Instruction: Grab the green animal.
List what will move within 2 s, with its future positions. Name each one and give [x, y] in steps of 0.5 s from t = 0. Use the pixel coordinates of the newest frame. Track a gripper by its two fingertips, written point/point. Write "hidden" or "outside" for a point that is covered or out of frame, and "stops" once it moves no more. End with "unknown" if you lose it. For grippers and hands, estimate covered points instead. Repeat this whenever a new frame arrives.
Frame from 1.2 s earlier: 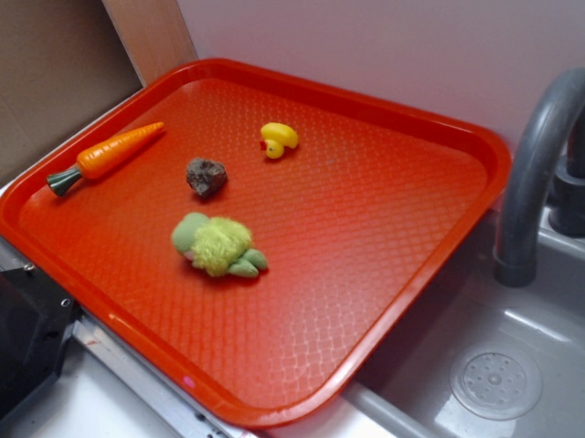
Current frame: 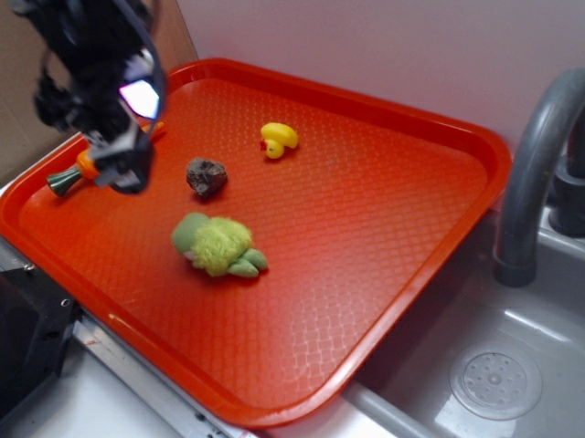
green plush animal: [218, 245] [220, 245] [236, 239] [218, 189] [136, 93]
robot's right gripper: [181, 116]/[165, 175] [255, 207]/[203, 259] [283, 244]/[232, 292] [255, 236]/[218, 277] [159, 76]/[149, 115]

